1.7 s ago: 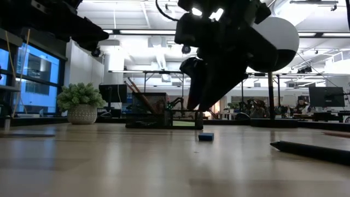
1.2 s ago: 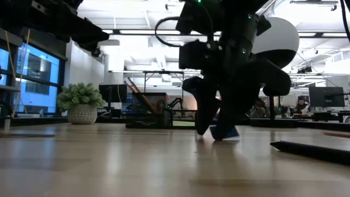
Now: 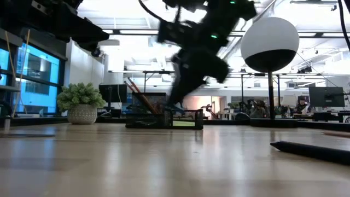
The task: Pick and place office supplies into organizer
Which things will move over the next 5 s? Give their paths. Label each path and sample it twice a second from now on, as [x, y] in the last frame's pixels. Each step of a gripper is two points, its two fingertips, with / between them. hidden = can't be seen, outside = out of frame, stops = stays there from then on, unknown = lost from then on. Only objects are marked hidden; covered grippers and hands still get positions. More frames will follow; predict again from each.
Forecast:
blue eraser: [176, 109] [148, 108] [139, 116] [140, 121] stops
robot's left gripper: [109, 31]/[103, 27] [109, 33]/[103, 29] [108, 34]/[102, 30] [108, 35]/[102, 31] [108, 35]/[102, 31] [109, 32]/[103, 28] [102, 21]/[94, 14] [83, 16]/[71, 7] [83, 15]/[71, 6] [83, 15]/[71, 6] [78, 13]/[65, 3]
robot's right gripper: [170, 106]/[169, 105] [143, 94]/[144, 93] [145, 99]/[148, 97] [143, 94]/[147, 94] [199, 112]/[200, 115] [279, 120]/[278, 124] outside outside outside outside outside

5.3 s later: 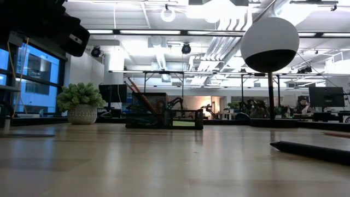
robot's left gripper: [77, 14]/[64, 4] [78, 17]/[66, 8] [82, 19]/[70, 10] stops
robot's right gripper: outside outside outside outside outside outside outside outside outside/[345, 111] [155, 88]/[161, 88] [146, 83]/[152, 82]

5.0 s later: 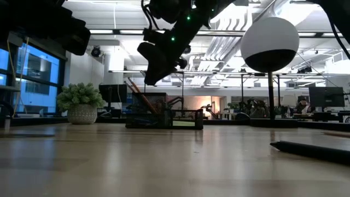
robot's left gripper: [83, 17]/[71, 8] [79, 31]/[68, 22] [81, 47]/[72, 39] [89, 53]/[82, 45] [95, 25]/[88, 16] [88, 28]/[84, 21] outside outside outside outside outside
robot's right gripper: [146, 83]/[152, 82] [145, 84]/[153, 84] [136, 79]/[143, 81] [104, 63]/[110, 66] [118, 69]/[120, 69] [150, 87]/[151, 87] [183, 54]/[183, 55] [198, 41]/[198, 42] [193, 35]/[193, 36] [193, 36]/[193, 38] [195, 39]/[195, 40]

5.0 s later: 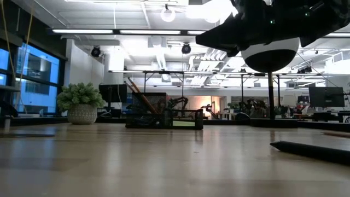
robot's left gripper: outside outside outside [4, 110]/outside [133, 89]/[130, 91] [143, 93]/[145, 95] [120, 93]/[118, 96] [63, 79]/[50, 79] [42, 68]/[24, 69] [84, 68]/[75, 72] [48, 62]/[41, 65]
robot's right gripper: [195, 39]/[195, 40] [195, 39]/[195, 40] [195, 39]/[195, 41] [196, 45]/[196, 46] [197, 50]/[197, 51] [198, 54]/[198, 54] [198, 54]/[198, 55] [201, 63]/[201, 64] [200, 93]/[200, 93] [194, 93]/[199, 94] [198, 100]/[204, 101]

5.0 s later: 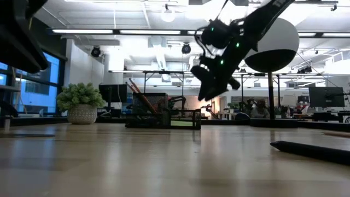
blue eraser: [140, 121] [146, 121] [150, 122] [146, 122] [144, 123] [142, 123] [140, 123] stops
black mesh desk organizer: [160, 114] [166, 114] [170, 114] [167, 114] [167, 113] [165, 113] stops
robot's left gripper: [48, 62]/[41, 65] [50, 59]/[46, 61] stops
robot's right gripper: [198, 100]/[204, 101] [199, 115]/[205, 115] [198, 116]/[203, 117] [197, 117]/[203, 118] [196, 118]/[202, 120] [195, 117]/[201, 119] [198, 107]/[202, 109] [195, 102]/[196, 101] [191, 108]/[191, 106] [191, 116]/[192, 114] [192, 115]/[192, 115]

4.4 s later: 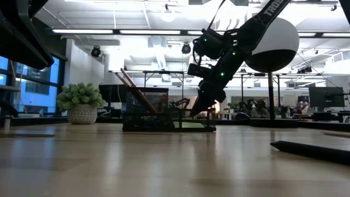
robot's right gripper: [191, 116]/[192, 114] [192, 115]/[192, 115] [193, 116]/[193, 116] [193, 116]/[193, 116] [193, 116]/[193, 116] [193, 116]/[192, 116] [193, 116]/[192, 116] [193, 117]/[192, 116] [192, 107]/[192, 107] [192, 90]/[192, 91] [187, 84]/[187, 85]

